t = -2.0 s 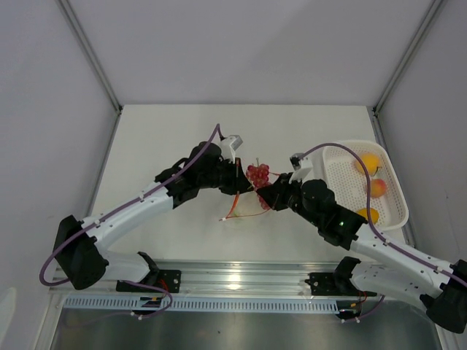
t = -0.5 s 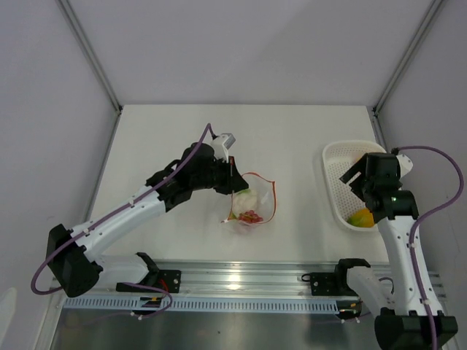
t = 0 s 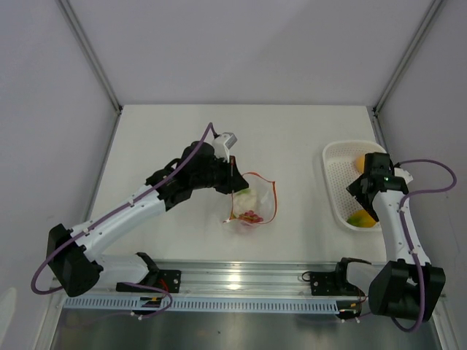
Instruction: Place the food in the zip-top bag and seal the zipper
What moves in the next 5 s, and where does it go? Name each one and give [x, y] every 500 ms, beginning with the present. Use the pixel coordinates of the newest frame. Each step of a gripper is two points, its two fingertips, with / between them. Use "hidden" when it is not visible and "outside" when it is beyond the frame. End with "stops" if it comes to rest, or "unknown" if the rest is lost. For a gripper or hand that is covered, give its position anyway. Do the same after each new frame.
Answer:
clear zip-top bag with orange zipper: [251, 203] [251, 203] [251, 203] [250, 203] [249, 204] [247, 205] [246, 205] [246, 205] [248, 207] [245, 208] [242, 208]
bunch of red grapes: [250, 217] [249, 218] [248, 218] [248, 217] [248, 218] [248, 218] [248, 217] [248, 218] [244, 220] [237, 221] [233, 221]
yellow-green mango: [363, 217] [362, 217] [361, 218] [351, 209] [317, 191] [270, 195] [255, 198] [259, 205] [261, 216] [255, 222] [252, 220]
robot's right gripper: [356, 196]/[374, 215] [366, 205]/[381, 224] [356, 211]/[368, 227] [353, 204]/[365, 219] [311, 178]/[325, 186] [249, 198]/[265, 196] [247, 192]/[265, 190] [243, 195]/[268, 191] [274, 180]/[300, 183] [336, 171]/[360, 187] [348, 180]/[369, 196]

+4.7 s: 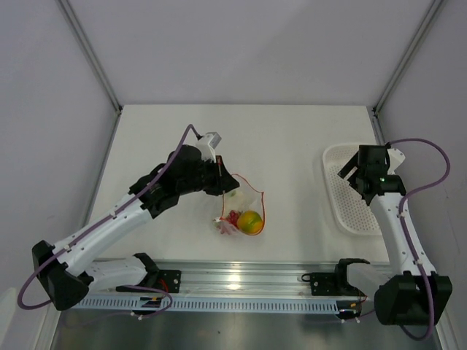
yellow-green mango: [250, 222] [254, 218] [256, 217] [258, 217] [260, 215] [260, 214] [260, 213] [254, 217] [251, 224] stops
red-orange peach: hidden hidden hidden [377, 191] [374, 190] hidden [277, 187] [248, 201] [233, 212] [230, 215] [230, 214]
white cauliflower with green leaves: [234, 202] [238, 203] [236, 206] [234, 206] [235, 205] [236, 205] [235, 205] hidden [241, 206] [243, 205] [246, 205]
robot's left gripper: [238, 184]/[238, 184] [242, 185]/[242, 185] [246, 185]/[246, 185] [249, 183]/[249, 183] [251, 182]/[251, 182] [251, 181]/[251, 181] [251, 184]/[251, 184] [251, 186]/[251, 186] stops
robot's right gripper: [347, 175]/[369, 192] [354, 186]/[374, 202] [369, 186]/[386, 203] [367, 185]/[383, 201] [369, 186]/[380, 195] [367, 177]/[379, 187] [285, 181]/[299, 181] [232, 212]/[247, 207] [235, 205]/[260, 199] [264, 201]/[277, 201] [270, 214]/[276, 214]

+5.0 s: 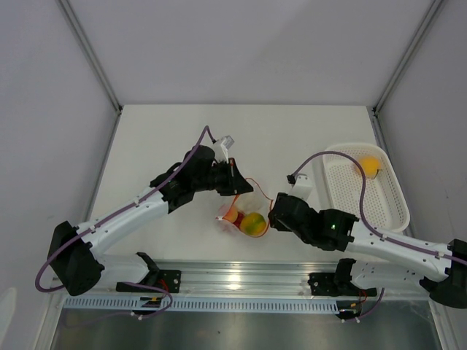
bunch of red grapes: [235, 222] [237, 222] [253, 235] [248, 236] [245, 231] [233, 235] [235, 235] [238, 233] [243, 230] stops
yellow-green mango: [252, 224] [253, 222] [244, 216] [246, 218] [245, 215] [242, 219] [246, 219] [250, 218] [254, 215] stops
red-orange peach: [230, 214] [229, 215] [242, 234] [236, 235] [234, 232] [229, 234] [231, 232] [234, 229] [238, 227] stops
robot's left gripper: [252, 188]/[252, 188] [252, 189]/[252, 189] [238, 190]/[238, 190] [234, 190]/[234, 190] [233, 199]/[233, 199] [237, 190]/[237, 190] [244, 190]/[244, 190] [249, 189]/[249, 189] [257, 185]/[257, 185] stops
robot's right gripper: [270, 214]/[275, 215] [269, 218]/[269, 218] [269, 191]/[269, 191] [266, 194]/[266, 194] [263, 205]/[266, 206] [293, 164]/[316, 170] [348, 156]/[369, 173] [352, 159]/[367, 178] [358, 160]/[371, 178] [361, 157]/[375, 175] [361, 160]/[373, 174]

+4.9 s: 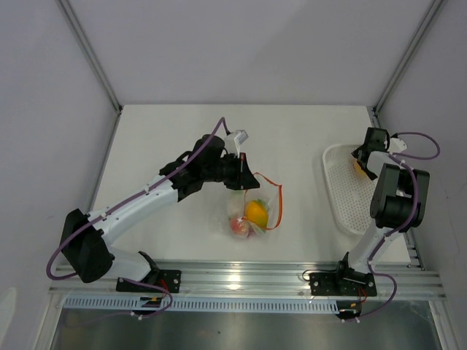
clear zip-top bag with orange zipper: [252, 206] [252, 207] [248, 210] [245, 212] [246, 212] [247, 212] [246, 211] [245, 210] [244, 208] stops
bunch of red grapes: [246, 230] [246, 230] [243, 231] [239, 231] hidden hidden hidden hidden [258, 230] [252, 236] hidden
yellow-green mango: [256, 214] [255, 214] [253, 215] [250, 217] [250, 216] [250, 215] [251, 214] [249, 212] [244, 206] [242, 204] [242, 201]
red-orange peach: [239, 226] [239, 226] [236, 227] [234, 227] [235, 227] [235, 227] [235, 227] [237, 230] [243, 236] [244, 240] [246, 239]
yellow-orange citrus with leaf: [366, 167] [356, 170] [298, 181] [252, 217] [249, 223] [249, 221] [248, 221] [246, 221] [242, 223] stops
robot's left gripper: [259, 185]/[259, 185] [259, 187]/[259, 187] [252, 192]/[252, 192] [249, 194]/[249, 194] [247, 197]/[247, 197] [247, 196]/[247, 196] [246, 196]/[246, 196] [245, 197]/[245, 197] [233, 202]/[233, 202] [232, 202]/[232, 202] [235, 208]/[235, 208]
robot's right gripper: [361, 159]/[373, 174] [350, 163]/[365, 177] [279, 182]/[296, 183] [239, 215]/[259, 212] [242, 206]/[268, 204] [260, 204]/[283, 204] [263, 220]/[278, 220] [264, 223]/[264, 223] [261, 199]/[261, 199] [252, 196]/[252, 196] [255, 200]/[255, 200]

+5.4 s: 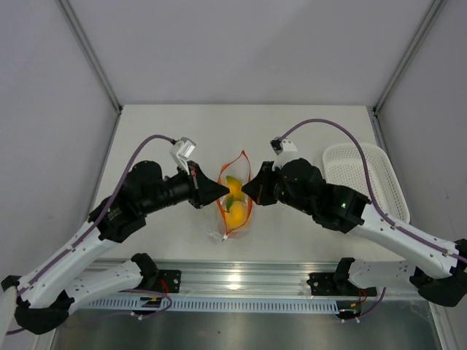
clear zip-top bag with orange zipper: [233, 199] [234, 199] [250, 206] [268, 216] [269, 218] [264, 217] stops
yellow-green mango: [234, 190] [240, 190] [259, 194] [270, 204] [266, 206] [262, 205] stops
red-orange peach: hidden [231, 223] [239, 229] [265, 245] [271, 248] [268, 243] stops
yellow-orange citrus with leaf: [235, 214] [241, 210] [255, 219] [272, 229] [273, 230] [272, 225] [273, 223] [273, 222] [273, 222] hidden hidden
white cauliflower with green leaves: hidden [218, 202] [232, 208] [252, 222] [254, 225] [249, 225] stops
robot's left gripper: [230, 189]/[230, 189] [242, 188]/[242, 188] [255, 204]/[255, 204] [259, 206]/[259, 206] [263, 206]/[263, 206] [267, 207]/[267, 207] [258, 205]/[258, 205] [257, 203]/[257, 203] [257, 202]/[257, 202] [256, 205]/[256, 205] [247, 204]/[257, 204]
robot's right gripper: [243, 187]/[243, 187] [246, 199]/[246, 199] [266, 201]/[266, 201] [285, 199]/[285, 199] [276, 199]/[276, 199] [265, 192]/[266, 192] [261, 198]/[277, 194] [269, 218]/[283, 214] [264, 235]/[273, 231] [272, 228]/[272, 228] [272, 219]/[272, 219]

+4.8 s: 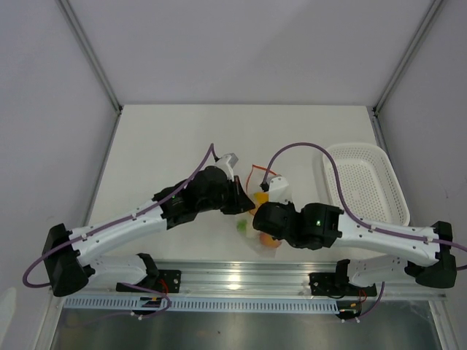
clear zip-top bag with orange zipper: [263, 214] [259, 219] [257, 225] [260, 229] [261, 231] [261, 232] [261, 232] [258, 229] [259, 221] [265, 218] [270, 217]
bunch of red grapes: hidden hidden [270, 250] [271, 253] [272, 254] [272, 254] [272, 254] hidden hidden hidden [285, 236]
yellow-green mango: [263, 202] [259, 209] [255, 215] [261, 213] [264, 214] [265, 214] [265, 213] [263, 211] [261, 206] [262, 203] [262, 202]
red-orange peach: [270, 238] [264, 247] [258, 256] [259, 258] [259, 258] [259, 258] [259, 258] [260, 257] [266, 251] [272, 247] [276, 244]
yellow-orange citrus with leaf: hidden hidden [258, 236] [264, 240] [266, 241] [266, 241] [267, 240] [266, 237] [268, 228] [274, 223] [277, 220]
white cauliflower with green leaves: [249, 227] [245, 231] [242, 235] [245, 235] [247, 238] [247, 239] [247, 238] [244, 236] [245, 237] [251, 235] [255, 233]
robot's left gripper: [254, 205]/[254, 205] [221, 200]/[242, 206] [236, 183]/[246, 214] [263, 189]/[266, 220] [263, 203]/[263, 222] [261, 214]/[260, 229] [264, 227]/[264, 228] [261, 217]/[261, 217] [256, 216]/[256, 216] [254, 217]/[254, 217] [252, 217]/[252, 217]
robot's right gripper: [275, 222]/[275, 222] [273, 221]/[273, 221] [270, 224]/[270, 224] [268, 225]/[268, 225] [268, 228]/[268, 228] [271, 231]/[271, 231] [271, 231]/[271, 231] [265, 234]/[276, 226] [262, 235]/[275, 226] [280, 212]/[290, 209] [291, 197]/[292, 197]

